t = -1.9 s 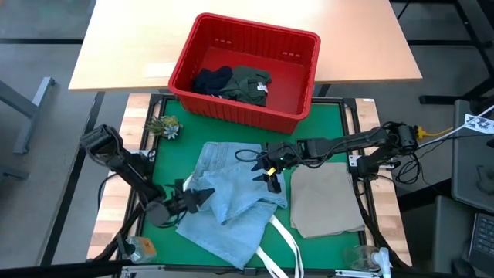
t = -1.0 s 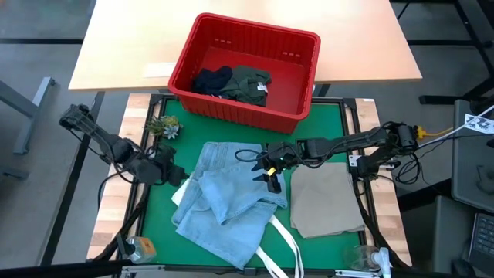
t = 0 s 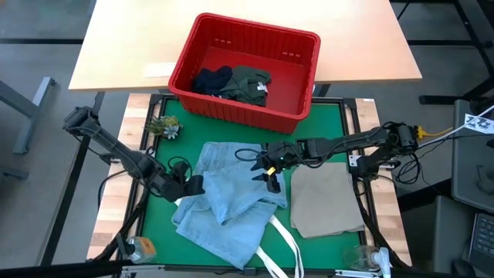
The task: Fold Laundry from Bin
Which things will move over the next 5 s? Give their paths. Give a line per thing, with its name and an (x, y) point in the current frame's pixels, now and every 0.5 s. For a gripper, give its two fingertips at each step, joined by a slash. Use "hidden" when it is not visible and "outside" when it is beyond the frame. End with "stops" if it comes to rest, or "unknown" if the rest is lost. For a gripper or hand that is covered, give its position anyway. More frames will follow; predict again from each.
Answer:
robot's left gripper: (197, 193)/(205, 192) (202, 194)/(210, 192) (206, 191)/(214, 189) (213, 187)/(213, 187) (217, 179)/(217, 179) (226, 171)/(227, 171) (227, 171)/(227, 171) (226, 171)/(226, 171) (226, 160)/(226, 160) (224, 149)/(224, 149) (210, 152)/(210, 152)
robot's right gripper: (253, 178)/(252, 170) (252, 178)/(252, 170) (252, 178)/(252, 170) (255, 176)/(254, 167) (264, 162)/(265, 153) (267, 157)/(267, 149) (264, 156)/(264, 149) (264, 158)/(264, 151) (272, 149)/(272, 148) (275, 145)/(275, 145) (274, 144)/(274, 143)

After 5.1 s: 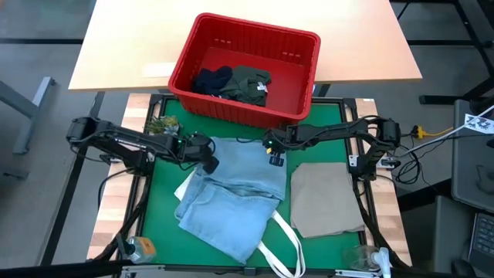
robot's left gripper: (209, 151)/(210, 151) (209, 148)/(210, 149) (205, 146)/(209, 149) (215, 143)/(218, 146) (214, 150)/(215, 151) (208, 150)/(209, 150) (222, 157)/(222, 157) (208, 175)/(209, 175) (204, 172)/(204, 173) (211, 179)/(211, 180) (212, 192)/(212, 193)
robot's right gripper: (274, 144)/(274, 143) (274, 143)/(274, 143) (273, 146)/(275, 140) (273, 147)/(275, 140) (275, 167)/(276, 160) (279, 168)/(280, 162) (273, 170)/(274, 163) (272, 188)/(272, 181) (275, 186)/(276, 179) (269, 187)/(270, 180) (270, 197)/(270, 190)

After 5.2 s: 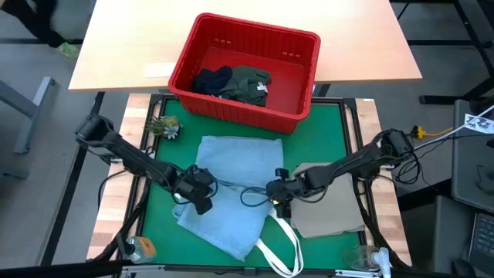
robot's left gripper: (212, 191)/(212, 191) (209, 189)/(210, 190) (204, 197)/(204, 198) (195, 203)/(195, 204) (203, 214)/(204, 215) (210, 218)/(210, 219) (210, 222)/(210, 225) (209, 222)/(207, 232) stops
robot's right gripper: (270, 200)/(270, 192) (271, 201)/(271, 194) (272, 200)/(272, 193) (272, 200)/(272, 193) (272, 186)/(272, 179) (272, 196)/(272, 189) (269, 215)/(268, 206) (272, 230)/(269, 212) (273, 242)/(267, 224) (273, 245)/(266, 228) (268, 243)/(263, 230)

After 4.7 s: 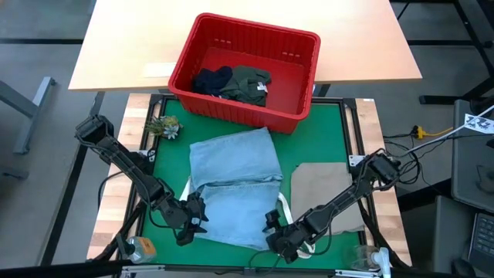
light blue jeans: (235, 189) (235, 189) (235, 189) (235, 189) (236, 189) (235, 193) (232, 198) (231, 193) (229, 183) (231, 173) (234, 164)
white printed tote bag: (240, 210) (240, 210) (240, 210) (240, 210) (240, 210) (239, 214) (238, 219) (237, 221) (238, 221) (240, 217) (242, 210)
robot's left gripper: (208, 222)/(207, 232) (208, 222)/(207, 232) (201, 231)/(197, 241) (199, 233)/(194, 244) (203, 227)/(198, 237) (202, 234)/(201, 237) (201, 246)/(200, 248) (200, 237)/(199, 240) (196, 215)/(196, 217) (192, 182)/(193, 184) (194, 160)/(195, 162)
robot's right gripper: (270, 246)/(263, 229) (267, 240)/(264, 232) (266, 236)/(266, 235) (267, 237)/(267, 236) (268, 236)/(267, 235) (268, 237)/(267, 236) (265, 242)/(265, 241) (265, 232)/(265, 231) (264, 204)/(264, 203) (265, 162)/(265, 161) (263, 137)/(263, 136)

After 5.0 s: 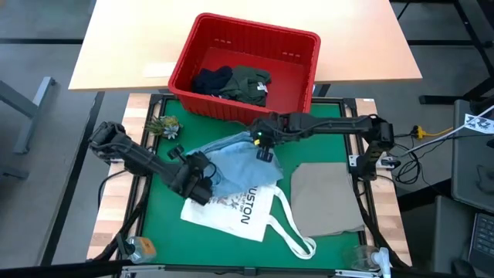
light blue jeans: (234, 164) (239, 159) (239, 158) (239, 158) (239, 158) (239, 158) (239, 166) (242, 178) (244, 177) (245, 174) (245, 173)
white printed tote bag: (242, 210) (245, 206) (245, 205) (246, 205) (246, 205) (246, 205) (240, 211) (237, 224) (237, 223) (239, 219) (239, 217)
robot's left gripper: (194, 160)/(195, 162) (199, 150)/(200, 152) (200, 149)/(202, 151) (199, 147)/(203, 152) (205, 155)/(209, 162) (224, 177)/(227, 184) (215, 184)/(217, 189) (220, 191)/(221, 194) (223, 175)/(225, 178) (219, 164)/(221, 166) (216, 164)/(218, 166)
robot's right gripper: (263, 137)/(263, 136) (264, 126)/(264, 125) (264, 125)/(264, 124) (264, 122)/(267, 114) (265, 133)/(266, 123) (268, 160)/(269, 151) (274, 183)/(275, 174) (272, 194)/(272, 185) (263, 173)/(264, 163) (273, 157)/(275, 149) (276, 155)/(279, 147)

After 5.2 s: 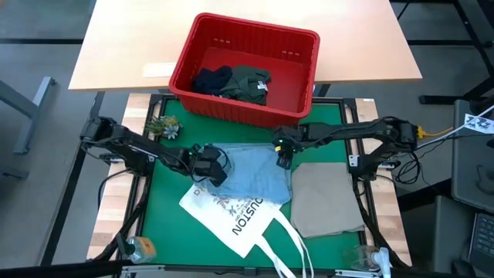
robot's left gripper: (217, 162)/(219, 164) (223, 164)/(225, 166) (226, 159)/(228, 162) (224, 145)/(229, 151) (221, 156)/(225, 162) (201, 166)/(206, 171) (195, 168)/(200, 173) (206, 167)/(210, 172) (206, 167)/(210, 172) (206, 168)/(210, 173) (209, 164)/(214, 168)
robot's right gripper: (280, 153)/(283, 145) (278, 161)/(280, 153) (269, 167)/(271, 158) (273, 153)/(275, 144) (288, 156)/(292, 148) (288, 162)/(293, 154) (295, 166)/(299, 159) (279, 165)/(283, 158) (280, 165)/(285, 160) (275, 164)/(279, 160) (277, 155)/(278, 155)

